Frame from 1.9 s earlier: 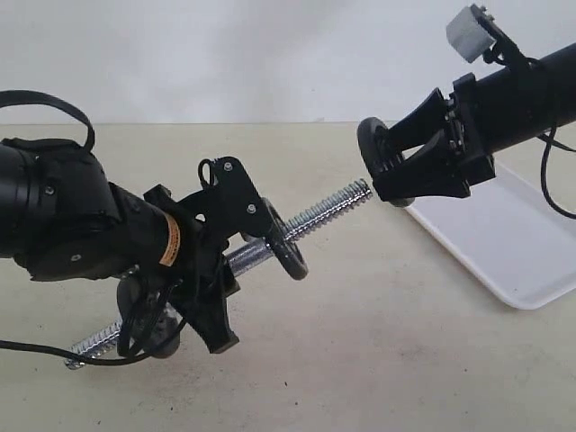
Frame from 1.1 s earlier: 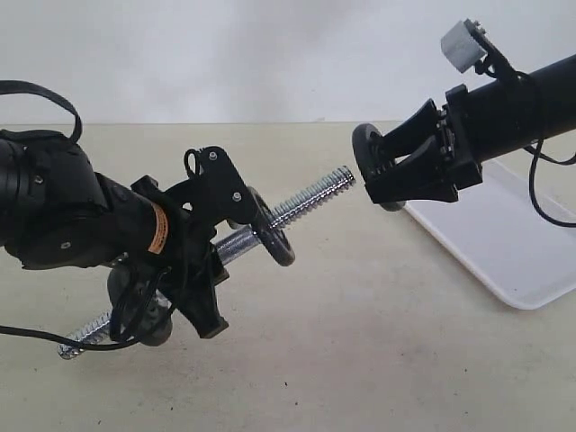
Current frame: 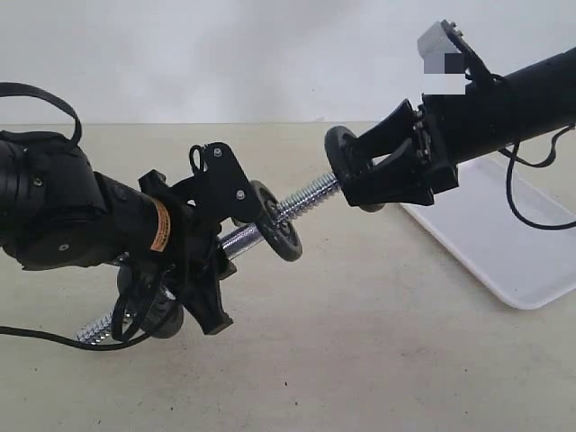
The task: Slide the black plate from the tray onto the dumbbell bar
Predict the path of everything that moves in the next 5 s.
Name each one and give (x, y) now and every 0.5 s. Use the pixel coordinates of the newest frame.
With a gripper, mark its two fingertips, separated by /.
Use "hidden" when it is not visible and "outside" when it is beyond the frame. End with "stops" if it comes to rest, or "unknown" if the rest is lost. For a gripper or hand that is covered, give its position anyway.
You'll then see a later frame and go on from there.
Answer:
black weight plate: (354, 168) (332, 195) (326, 198) (323, 203) (314, 208) (298, 208) (284, 209) (278, 211) (275, 266) (298, 252) (296, 248)
chrome dumbbell bar with plates: (217, 256) (193, 275) (186, 274) (188, 267) (201, 259) (204, 264) (200, 271) (198, 274) (172, 297) (179, 288) (178, 284)
robot's left gripper: (224, 242)/(234, 262) (203, 258)/(212, 278) (194, 262)/(202, 283) (194, 256)/(200, 278) (213, 242)/(219, 265) (215, 252)/(224, 273) (207, 258)/(218, 278) (209, 258)/(221, 277) (188, 283)/(200, 302) (200, 271)/(211, 290) (196, 269)/(208, 287)
robot's right gripper: (345, 185)/(354, 146) (318, 213)/(329, 178) (312, 214)/(321, 178) (310, 219)/(318, 183) (310, 222)/(317, 187) (284, 224)/(297, 189) (267, 222)/(285, 192) (262, 214)/(288, 188) (262, 204)/(297, 179) (305, 191)/(305, 190) (410, 181)/(410, 181)

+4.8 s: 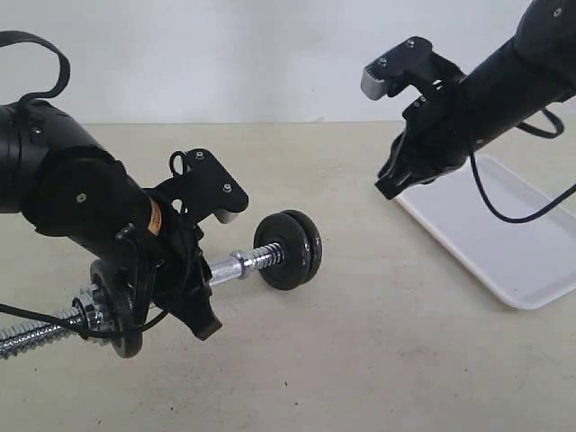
black weight plate: (296, 247) (297, 248) (297, 248) (297, 248) (291, 248) (265, 255) (249, 258) (246, 260) (241, 266) (229, 239) (225, 223)
chrome dumbbell bar with plates: (178, 284) (178, 284) (178, 284) (178, 284) (176, 289) (163, 300) (156, 307) (156, 313) (157, 325) (163, 301) (173, 287)
robot's left gripper: (196, 269)/(208, 287) (196, 269)/(208, 287) (196, 269)/(208, 287) (196, 269)/(208, 287) (193, 272)/(205, 290) (156, 299)/(170, 318) (168, 290)/(183, 307) (170, 308)/(185, 324) (179, 299)/(194, 314) (169, 275)/(189, 283) (179, 264)/(199, 271)
robot's right gripper: (382, 177)/(383, 177) (400, 202)/(400, 202) (363, 218)/(363, 218) (318, 234)/(319, 234) (304, 237)/(304, 237) (266, 252)/(266, 252) (264, 258)/(264, 258) (254, 262)/(254, 262) (251, 265)/(251, 265) (243, 272)/(243, 272) (259, 273)/(259, 273)

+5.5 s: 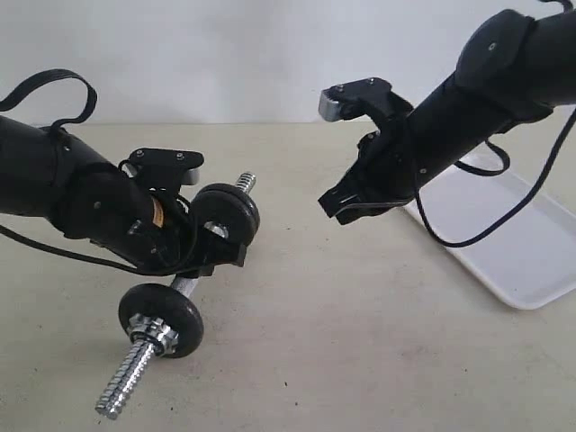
black weight plate: (228, 214) (233, 204) (240, 194) (265, 186) (300, 180) (312, 172) (324, 166) (328, 166) (352, 165) (395, 165) (406, 164)
chrome dumbbell bar with plates: (186, 282) (206, 269) (222, 256) (254, 245) (294, 237) (314, 225) (329, 216) (333, 215) (361, 214) (412, 212) (424, 212)
white rectangular tray: (501, 229) (501, 229) (501, 229) (501, 229) (501, 229) (501, 229) (501, 229) (501, 229) (501, 229) (519, 232) (526, 233)
robot's left gripper: (195, 260)/(215, 263) (215, 247)/(235, 246) (229, 236)/(248, 232) (247, 228)/(266, 224) (299, 223)/(317, 217) (312, 213)/(329, 206) (330, 204)/(346, 196) (330, 203)/(347, 196) (355, 159)/(380, 147) (360, 151)/(385, 139) (358, 154)/(384, 142)
robot's right gripper: (334, 213)/(334, 213) (353, 205)/(353, 205) (356, 211)/(356, 211) (380, 162)/(380, 162) (395, 127)/(395, 127) (399, 137)/(399, 137) stops

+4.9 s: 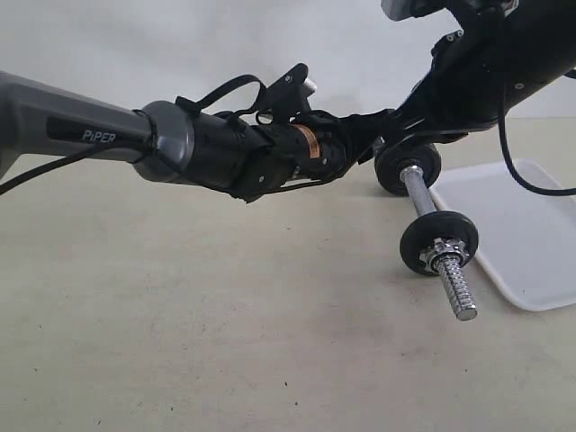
black weight plate: (407, 164) (402, 164) (392, 162) (368, 163) (346, 164) (322, 165) (290, 165) (260, 166) (232, 166) (211, 166) (196, 165)
chrome dumbbell bar with plates: (426, 212) (419, 212) (407, 212) (382, 212) (355, 212) (329, 213) (292, 214) (257, 215) (224, 215) (199, 216) (183, 215)
robot's left gripper: (360, 151)/(385, 139) (344, 158)/(348, 157) (295, 85)/(299, 85) (202, 50)/(206, 51) (107, 99)/(112, 101) (11, 103)/(15, 106) outside (8, 316)/(11, 320) stops
robot's right gripper: (399, 137)/(399, 137) (400, 137)/(400, 137) (445, 90)/(445, 90) (532, 48)/(532, 48) outside outside outside outside outside outside outside

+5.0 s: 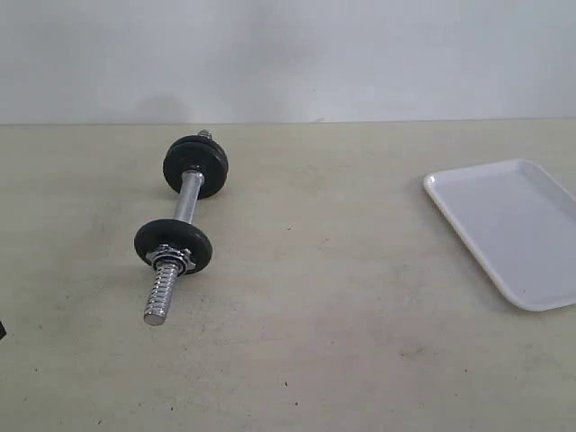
black weight plate: (196, 165) (183, 165) (171, 165) (164, 164) stops
chrome dumbbell bar with plates: (183, 215) (167, 215) (152, 214) (145, 214) stops
robot's right gripper: outside outside (574, 321)/(574, 321) outside outside outside outside outside outside outside outside

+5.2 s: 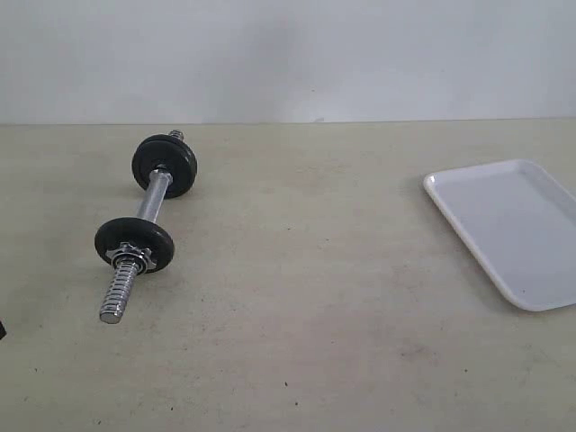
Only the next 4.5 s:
robot's left gripper: (5, 317)/(8, 321) (5, 317)/(8, 321) (5, 317)/(8, 321) (5, 317)/(8, 321) (3, 317)/(7, 321) outside outside outside outside outside

